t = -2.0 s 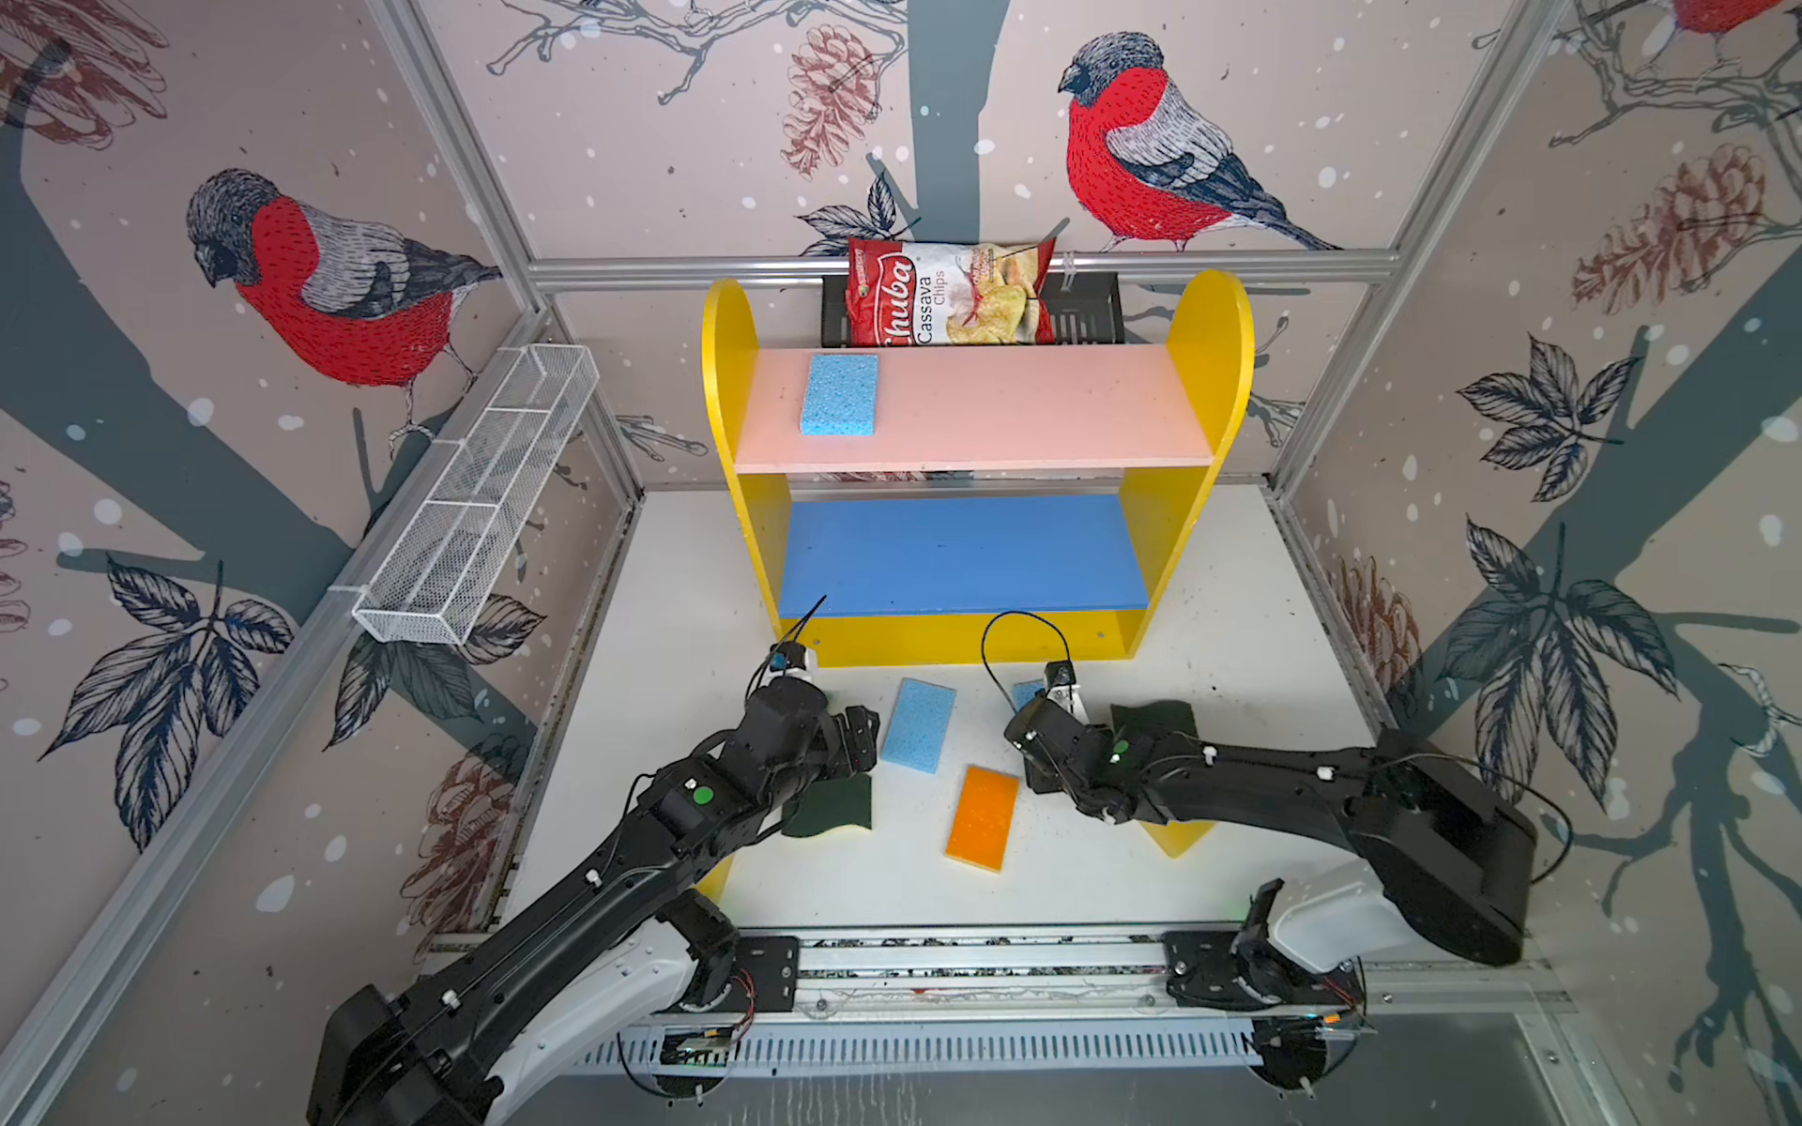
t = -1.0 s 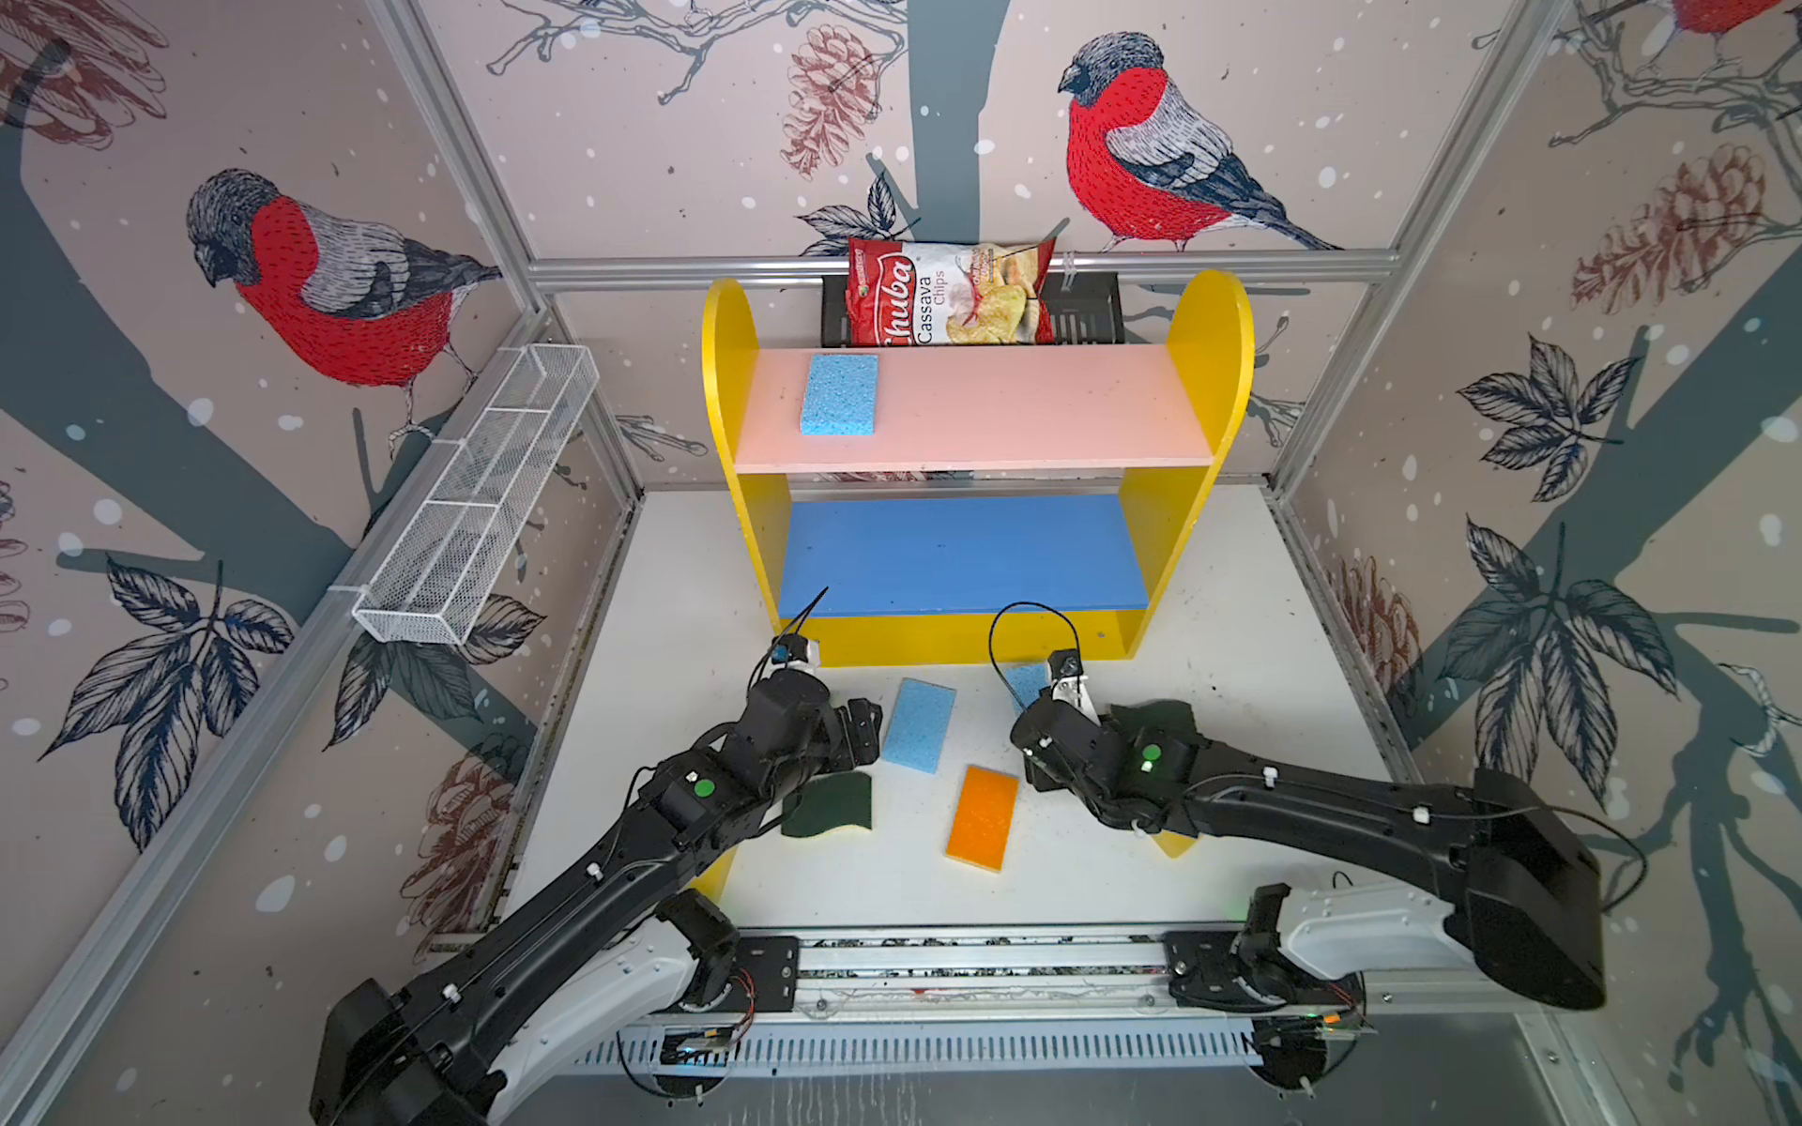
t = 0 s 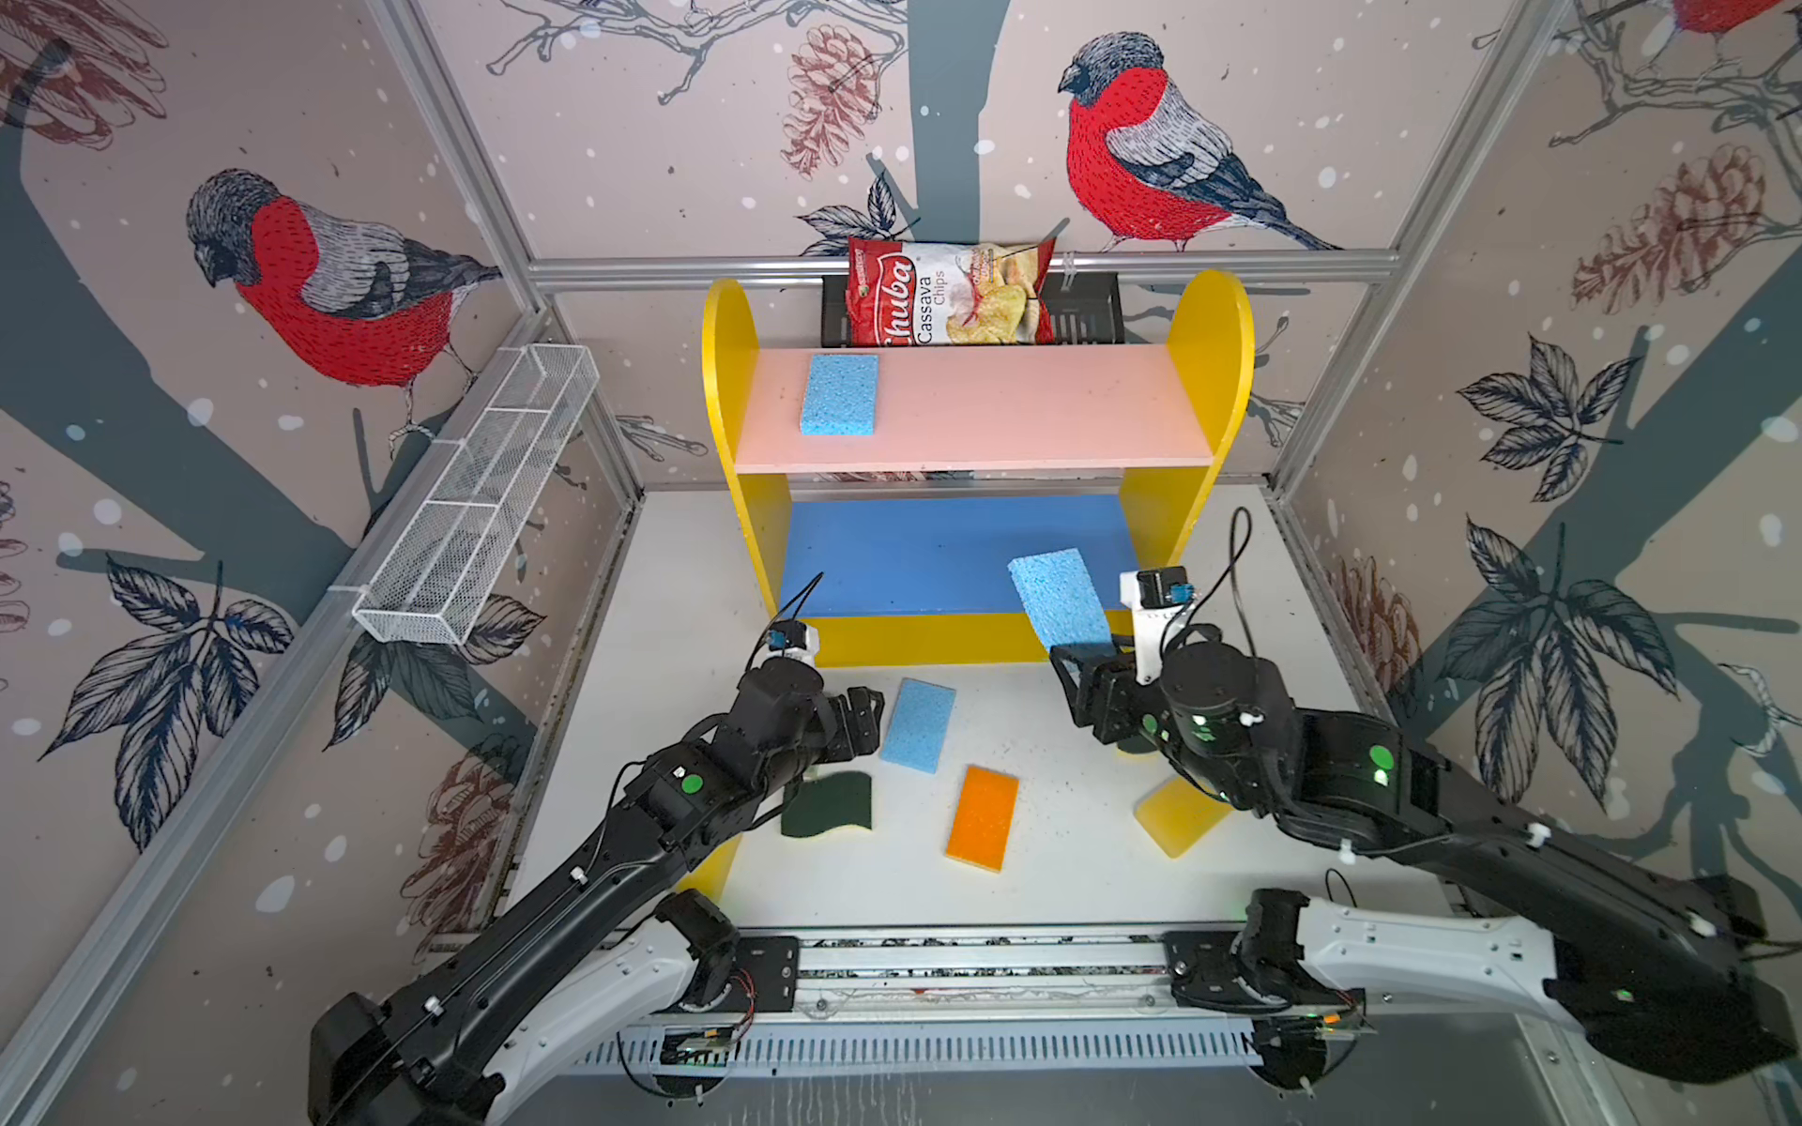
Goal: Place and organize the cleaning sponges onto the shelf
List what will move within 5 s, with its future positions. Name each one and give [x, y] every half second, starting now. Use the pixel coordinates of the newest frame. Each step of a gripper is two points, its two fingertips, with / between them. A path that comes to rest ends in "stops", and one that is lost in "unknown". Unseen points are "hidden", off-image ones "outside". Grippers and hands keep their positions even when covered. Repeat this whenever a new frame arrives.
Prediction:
light blue sponge: [1062, 602] [1101, 546] [1171, 450] [1149, 394] [1132, 366] [1115, 369] [1114, 382] [1112, 394] stops
robot's left gripper: [820, 706]/[881, 699] [822, 699]/[884, 692] [833, 687]/[893, 681] [838, 675]/[899, 673] [836, 668]/[899, 668] [832, 668]/[896, 667] stops
robot's right gripper: [1053, 652]/[1105, 640] [1090, 601]/[1146, 588] [1146, 499]/[1212, 494] [1126, 439]/[1186, 435] [1112, 404]/[1169, 405] [1092, 404]/[1150, 406] [1091, 408]/[1156, 410] [1094, 415]/[1158, 418] [1080, 416]/[1152, 419] [1090, 409]/[1170, 414] [1108, 415]/[1189, 420]

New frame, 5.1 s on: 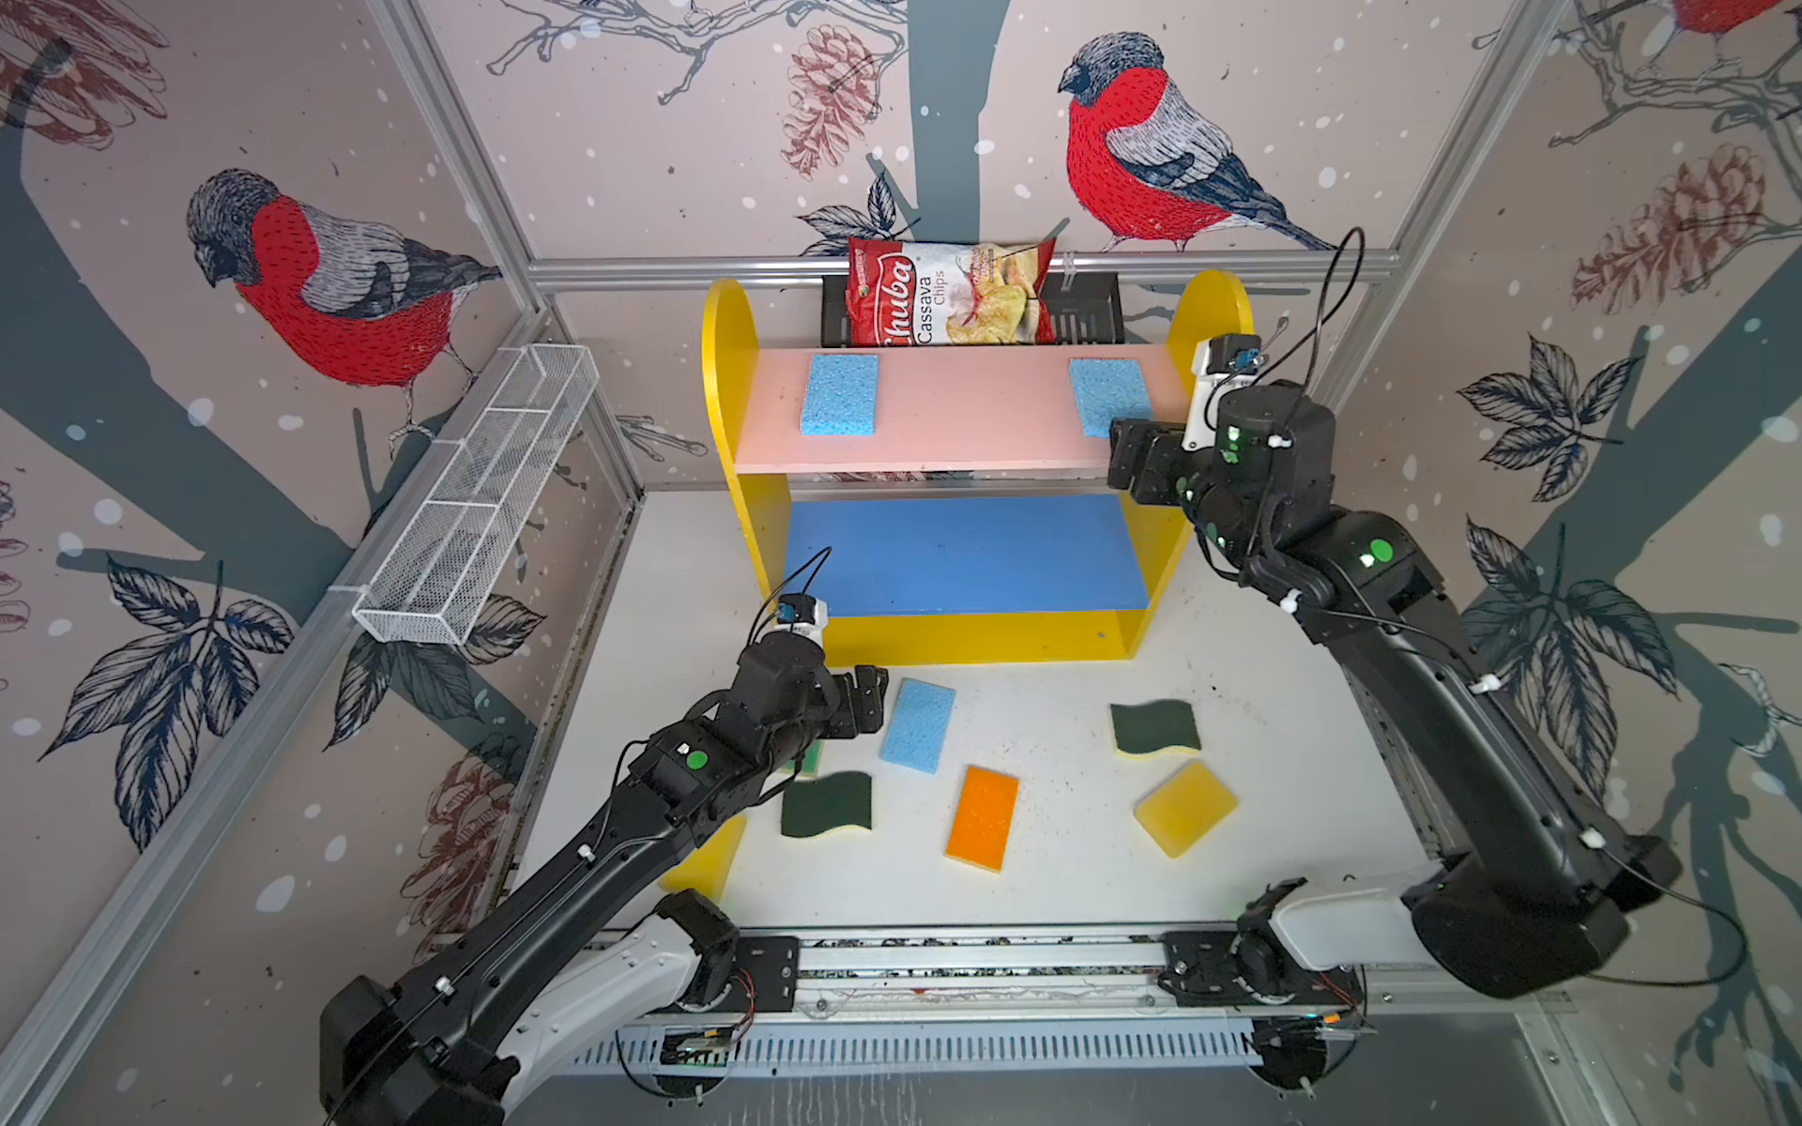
robot's left gripper: [820, 676]/[885, 674] [811, 682]/[878, 680] [814, 708]/[879, 710] [837, 732]/[899, 737] [860, 755]/[925, 767] [870, 757]/[935, 770] [878, 753]/[942, 768] [885, 745]/[946, 761] stops
robot's right gripper: [1113, 424]/[1193, 428] [1133, 466]/[1216, 469] [1121, 539]/[1199, 543] [1115, 599]/[1189, 609] [1119, 626]/[1192, 639] stops

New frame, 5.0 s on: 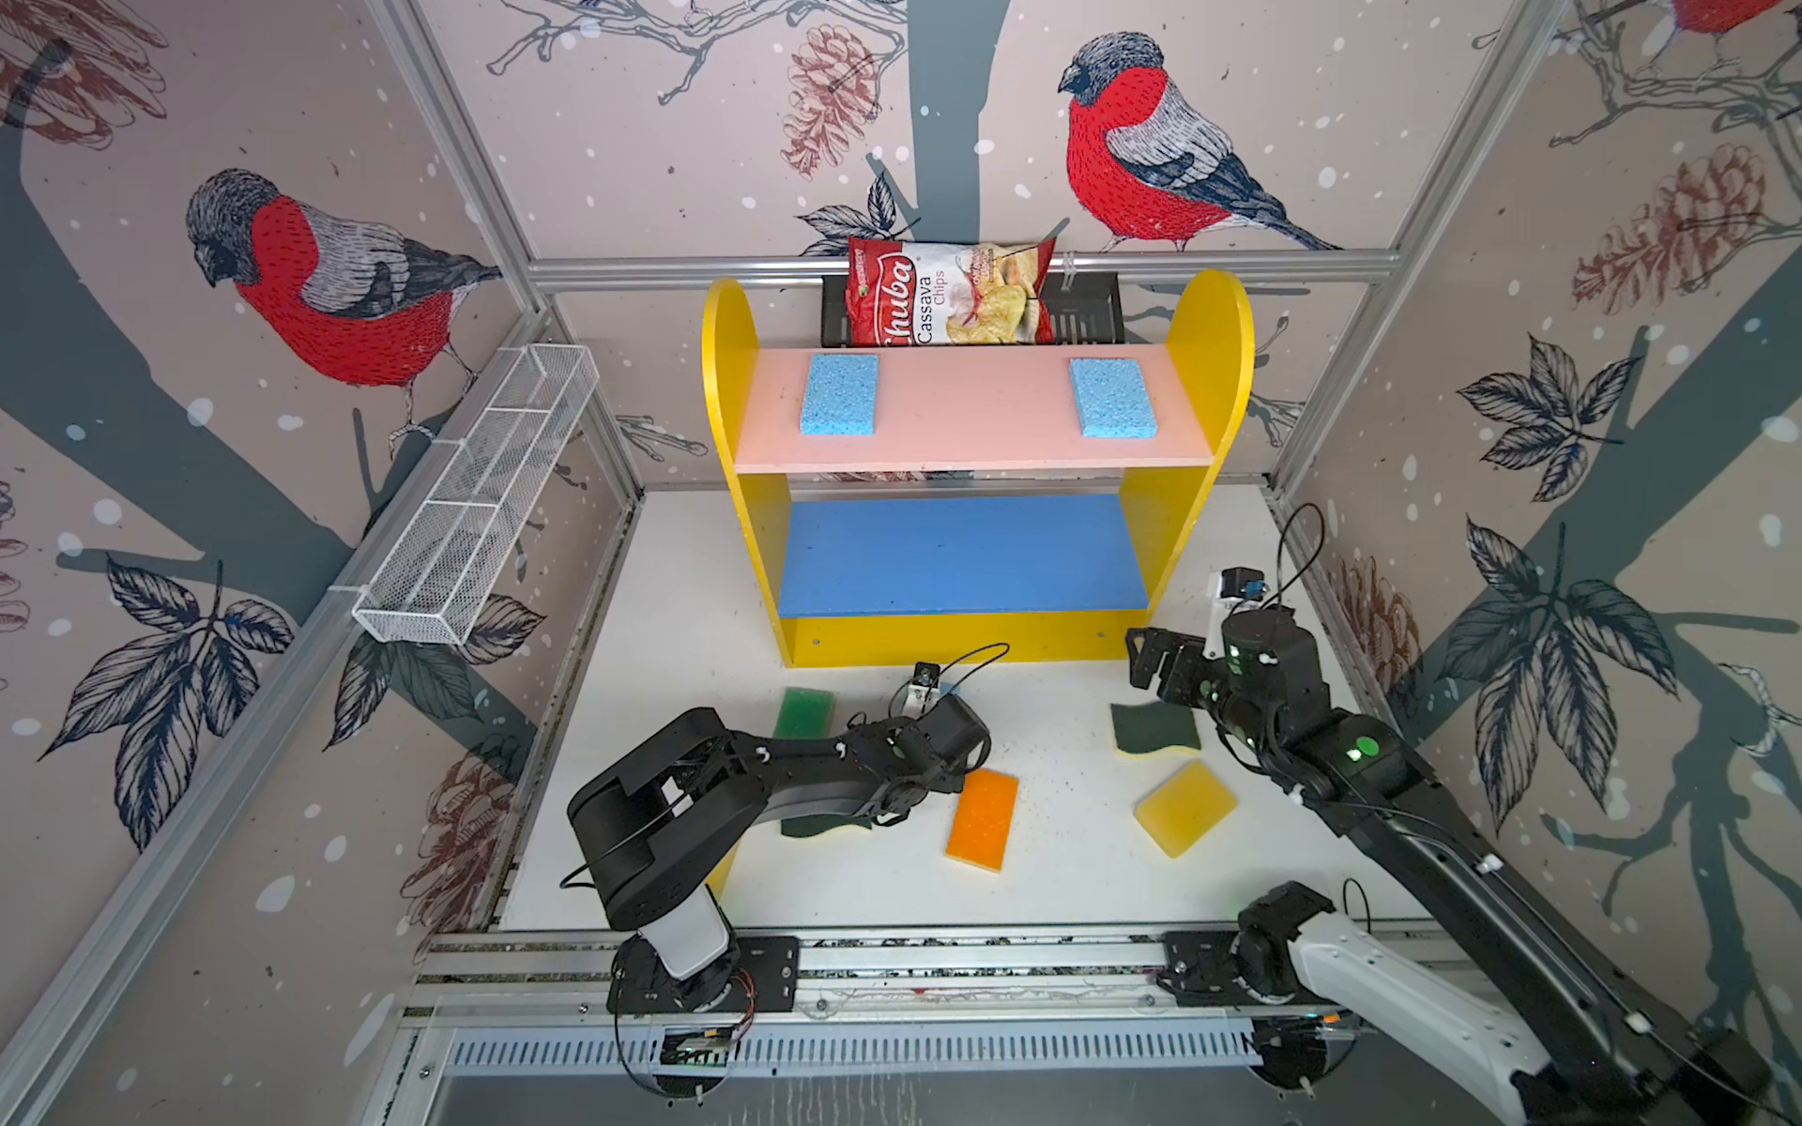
light blue sponge: [924, 726] [924, 726] [929, 716] [943, 675] [957, 608] [981, 526] [1000, 444] [1000, 401] [1001, 389] [1002, 377] hidden
robot's left gripper: [893, 750]/[948, 761] [901, 753]/[942, 763] [897, 749]/[941, 760] [900, 703]/[947, 715] [908, 641]/[960, 657] [928, 557]/[986, 579] [939, 468]/[1004, 489] [943, 434]/[1006, 448] [955, 417]/[1017, 423] stops

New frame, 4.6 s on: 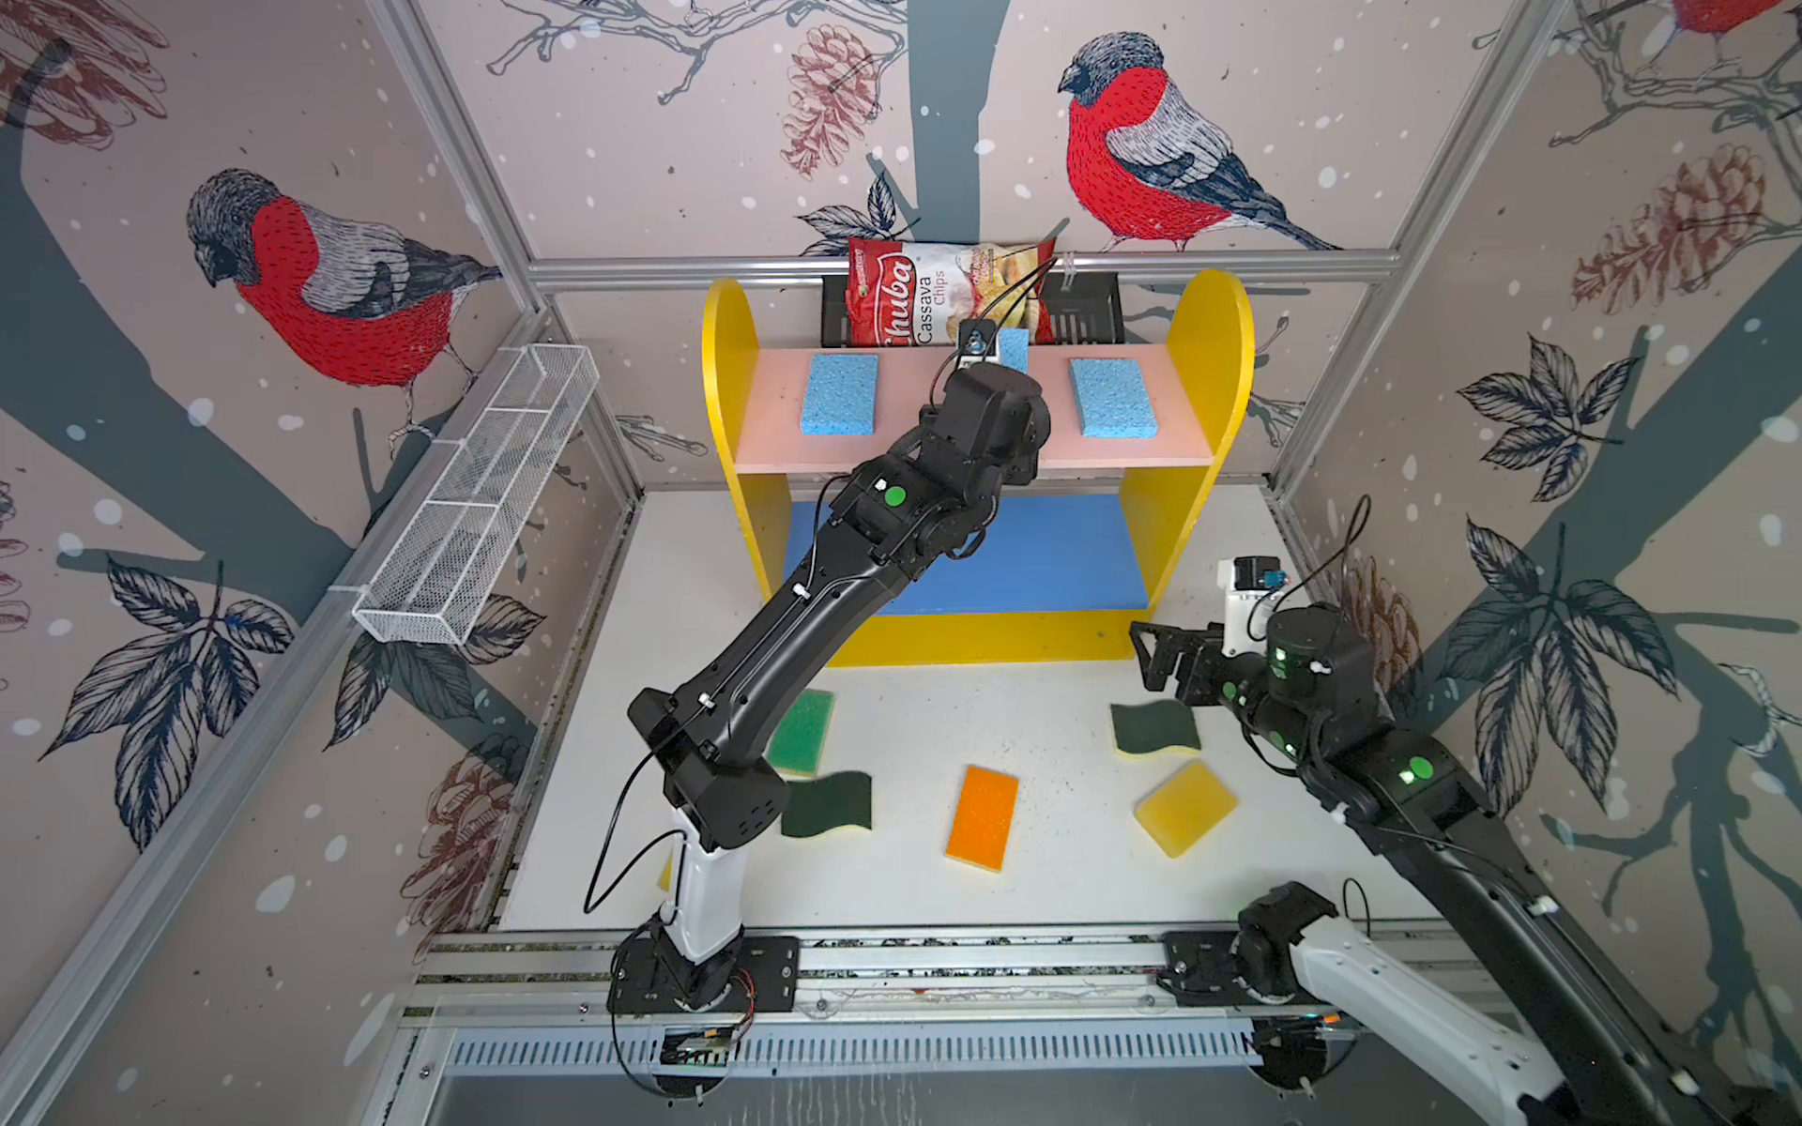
robot's left gripper: [957, 413]/[1019, 415] [954, 413]/[1017, 411] [949, 406]/[1018, 397] [951, 410]/[1024, 401] [955, 416]/[1027, 408] [965, 414]/[1034, 406] [957, 417]/[1028, 410] [905, 437]/[982, 436] [803, 539]/[881, 540] [751, 634]/[827, 629] [752, 699]/[823, 691]
robot's right gripper: [1133, 627]/[1206, 627] [1133, 630]/[1205, 630] [1131, 633]/[1203, 633] [1132, 633]/[1203, 633] [1133, 633]/[1204, 633] [1134, 633]/[1206, 633] [1135, 633]/[1207, 633] [1134, 629]/[1207, 630] [1133, 622]/[1206, 631] [1119, 633]/[1192, 646] [1123, 661]/[1195, 677]

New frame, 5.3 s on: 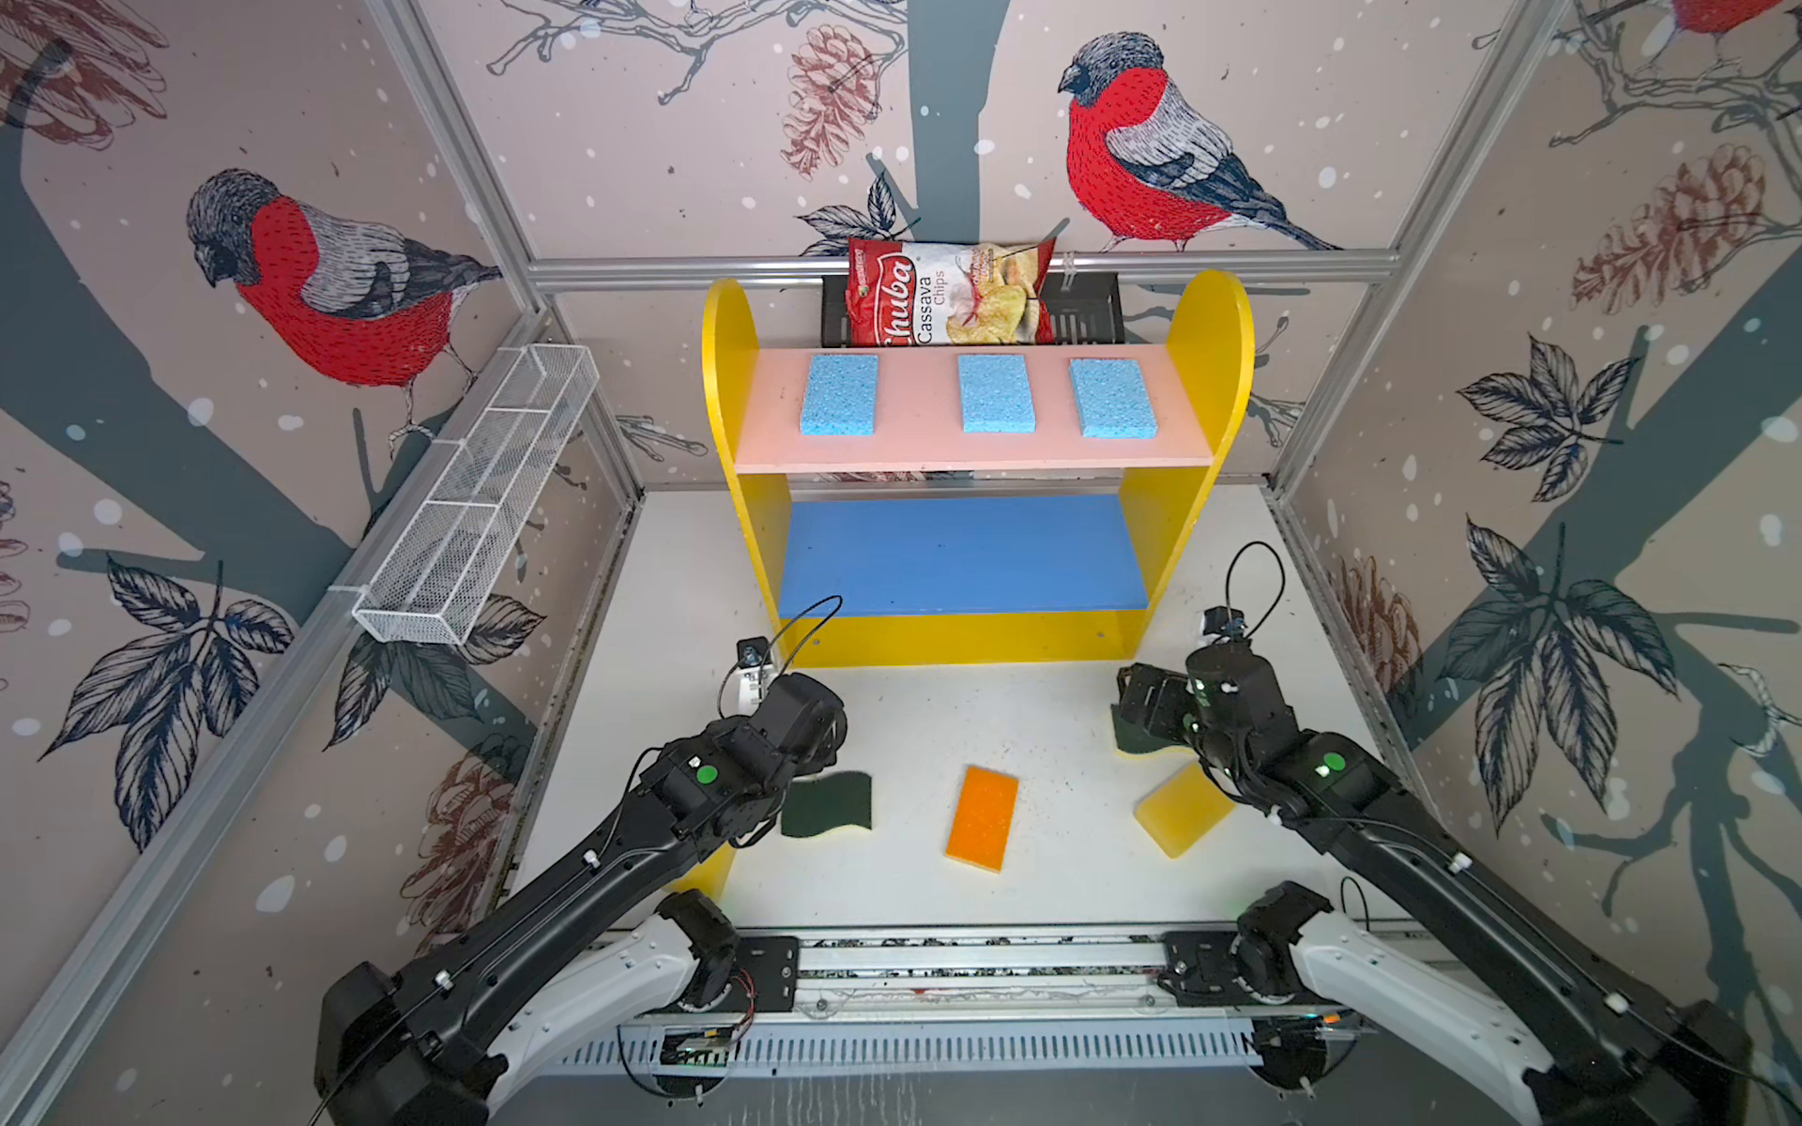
robot's left gripper: [746, 728]/[815, 715] [753, 745]/[818, 727] [758, 755]/[823, 738] [755, 765]/[823, 750] [757, 754]/[824, 743] [779, 751]/[839, 746] [790, 748]/[837, 743] [828, 750]/[874, 752] [863, 746]/[908, 753] stops

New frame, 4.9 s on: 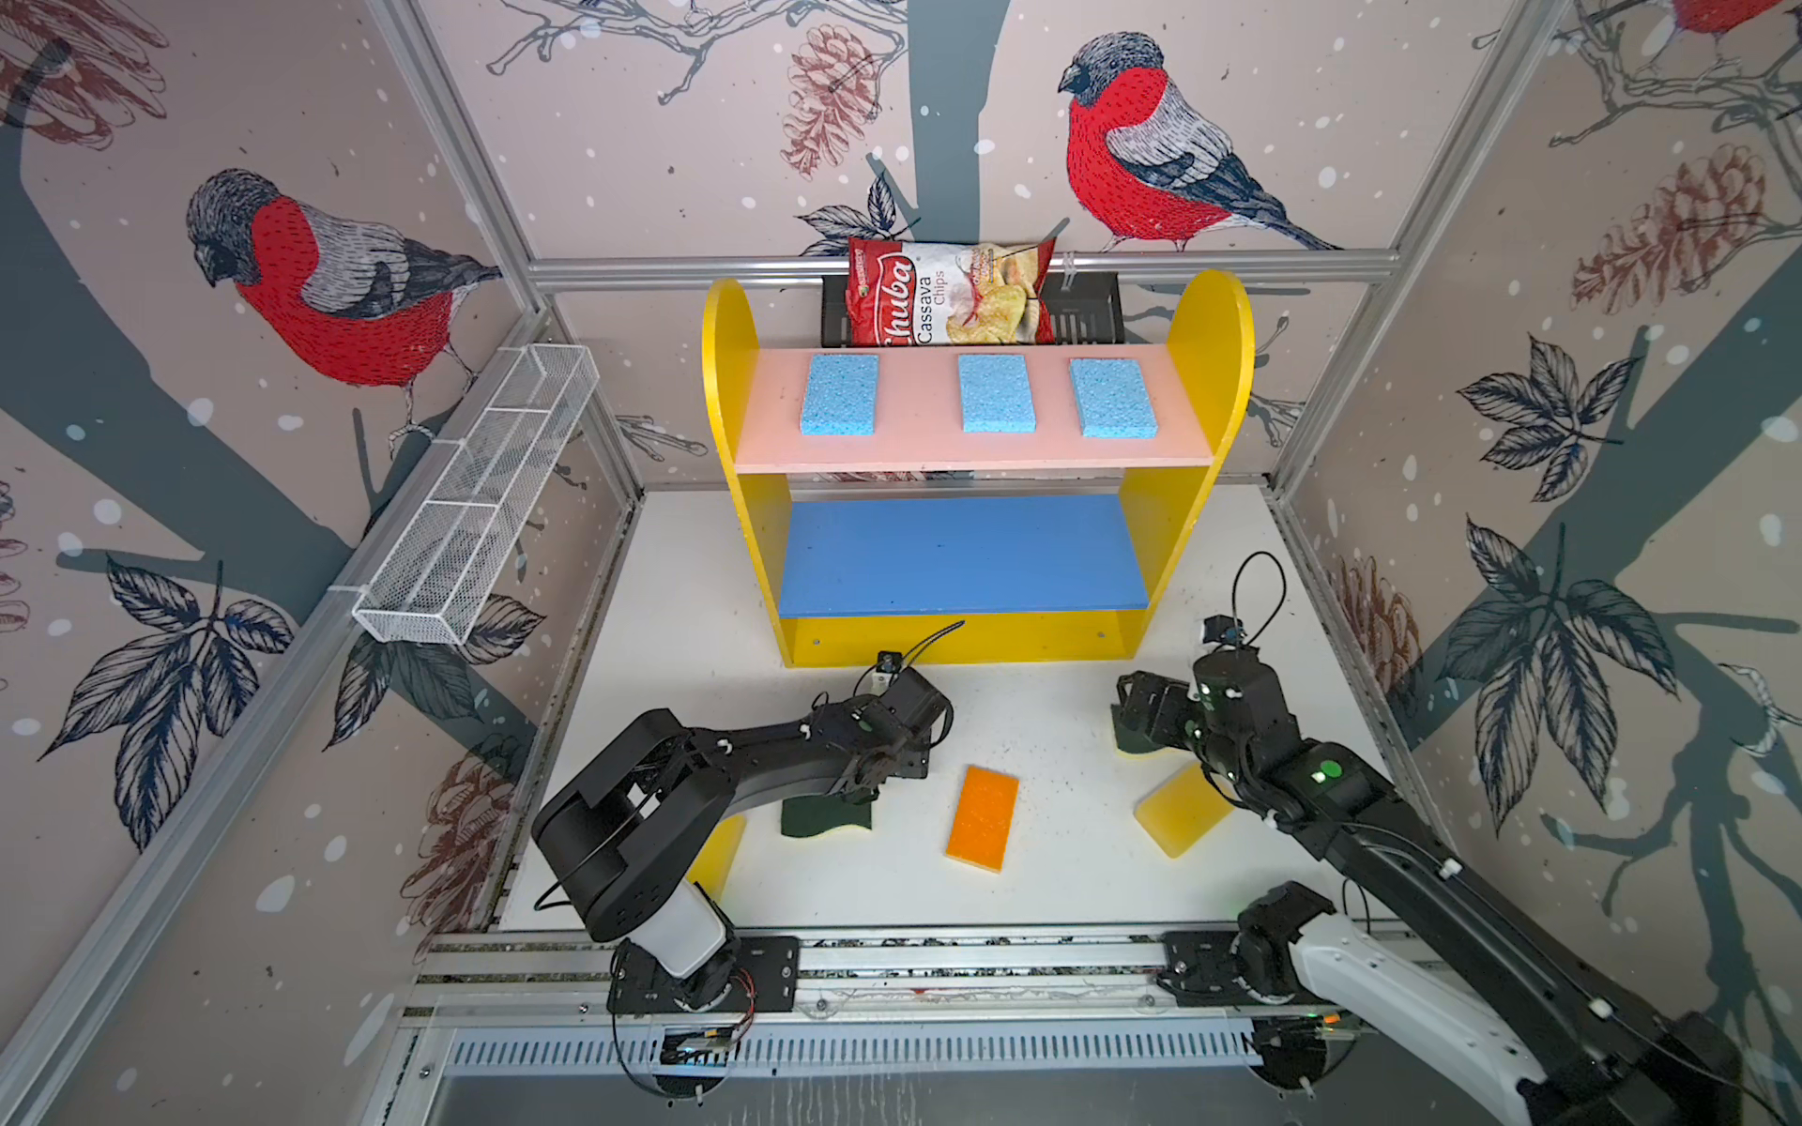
bright green sponge: hidden hidden [938, 645] [954, 605] [972, 572] [976, 556] [978, 546] [983, 538] [988, 532] hidden hidden
robot's left gripper: [868, 742]/[917, 747] [885, 733]/[929, 735] [909, 683]/[955, 681] [928, 635]/[975, 633] [941, 608]/[988, 609] [949, 590]/[996, 592] [947, 574]/[993, 574] [951, 565]/[996, 566] [960, 556]/[1006, 557] [955, 566]/[1003, 566] [948, 566]/[1002, 565]

